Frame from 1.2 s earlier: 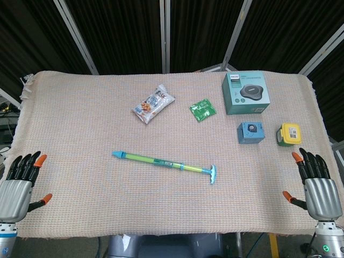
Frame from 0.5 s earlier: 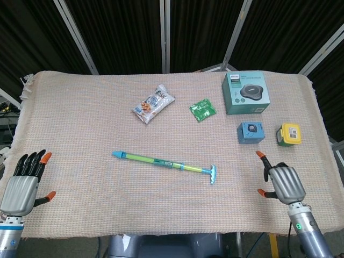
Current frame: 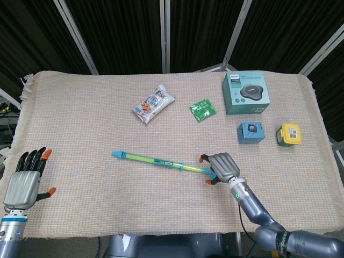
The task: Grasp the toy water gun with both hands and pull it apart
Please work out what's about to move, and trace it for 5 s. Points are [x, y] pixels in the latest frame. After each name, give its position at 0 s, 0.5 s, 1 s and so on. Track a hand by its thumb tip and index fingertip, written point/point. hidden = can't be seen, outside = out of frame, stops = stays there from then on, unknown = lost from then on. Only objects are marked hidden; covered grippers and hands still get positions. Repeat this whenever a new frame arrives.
green and blue toy water gun: [166, 163] [166, 163] [166, 163] [165, 163] [165, 162] [164, 162] [163, 162] [161, 161] [161, 161] [161, 161] [161, 158]
left robot hand: [55, 189]/[51, 150] [55, 189]/[51, 150] [55, 188]/[50, 150] [55, 187]/[51, 149] [63, 181]/[62, 144] [97, 167]/[105, 138] [121, 167]/[131, 145] [129, 167]/[137, 147] [131, 165]/[138, 149] [132, 162]/[135, 154] [122, 158]/[124, 150]
right robot hand: [207, 181]/[200, 162] [201, 178]/[197, 165] [202, 176]/[199, 166] [203, 175]/[201, 167] [203, 173]/[201, 166] [203, 172]/[201, 165] [202, 171]/[200, 165] [201, 171]/[198, 164] [201, 171]/[199, 164] [202, 170]/[200, 163] [210, 166]/[208, 160]

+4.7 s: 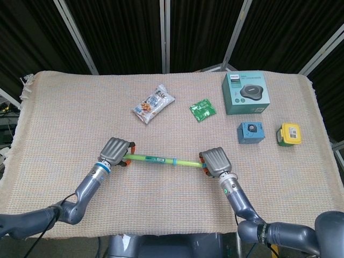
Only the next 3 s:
green and blue toy water gun: [161, 160] [161, 156] [160, 153] [161, 153] [162, 155] [163, 158] [163, 158]
left robot hand: [130, 161]/[132, 153] [117, 157]/[118, 148] [103, 154]/[103, 146] [100, 153]/[100, 146] [95, 154]/[97, 135] [78, 165]/[76, 128] [58, 181]/[50, 141]
right robot hand: [204, 169]/[203, 162] [214, 164]/[212, 159] [226, 160]/[225, 154] [230, 160]/[226, 149] [235, 163]/[228, 140] [255, 174]/[250, 138] [277, 184]/[279, 146]

